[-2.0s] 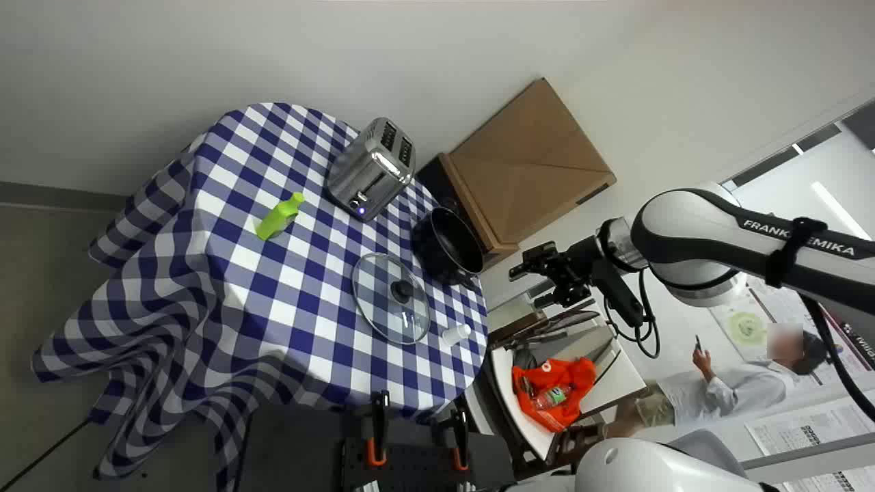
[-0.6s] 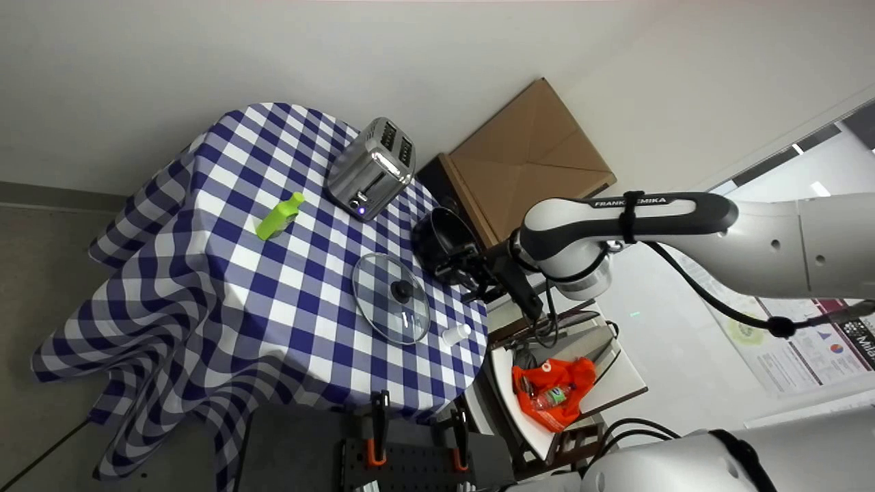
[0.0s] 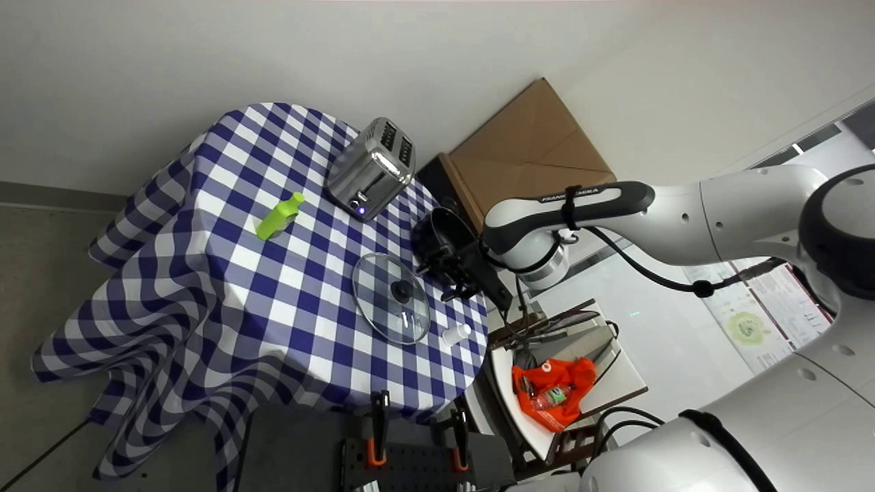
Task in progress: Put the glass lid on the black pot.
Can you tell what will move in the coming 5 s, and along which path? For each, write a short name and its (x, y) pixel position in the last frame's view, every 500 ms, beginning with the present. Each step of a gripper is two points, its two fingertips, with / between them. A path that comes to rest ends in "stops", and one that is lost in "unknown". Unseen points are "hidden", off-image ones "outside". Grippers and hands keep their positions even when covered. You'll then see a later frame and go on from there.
glass lid with black knob: (392, 298) (392, 298) (391, 298) (390, 298) (390, 298) (389, 298) (387, 299) (395, 291) (425, 263) (473, 235) (504, 230)
gripper: (441, 297)/(418, 274) (426, 295)/(402, 273) (407, 289)/(395, 278) (403, 282)/(402, 280) (407, 287)/(396, 277) (410, 292)/(386, 272) (406, 295)/(392, 284) (407, 295)/(393, 285) (444, 260)/(431, 248) (493, 234)/(482, 220) (523, 233)/(513, 220)

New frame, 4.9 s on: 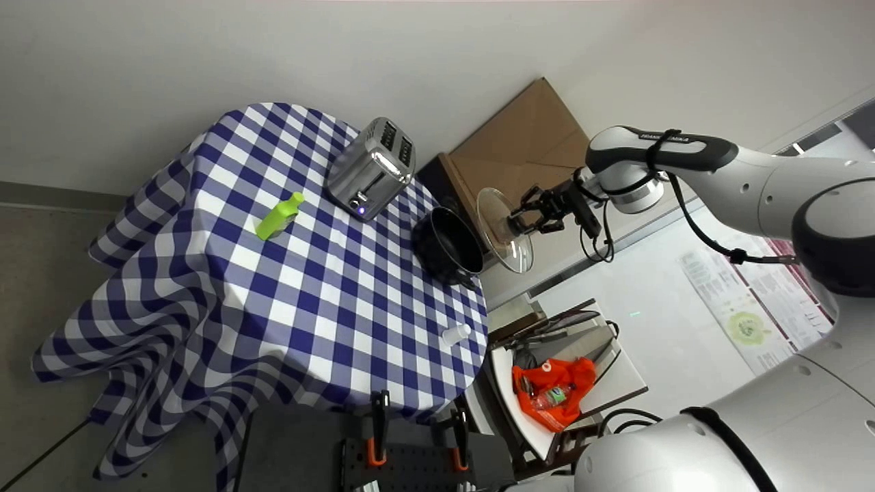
glass lid with black knob: (506, 230) (491, 232) (476, 233) (468, 234) (462, 235) (461, 237) (459, 239) stops
gripper: (522, 233)/(512, 219) (510, 228)/(502, 216) (491, 236)/(483, 224) (484, 238)/(475, 227) (476, 237)/(468, 226) (475, 238)/(466, 227) (473, 241)/(464, 230) (474, 243)/(465, 232) (476, 245)/(466, 235) (478, 246)/(463, 230) (497, 232)/(481, 211)

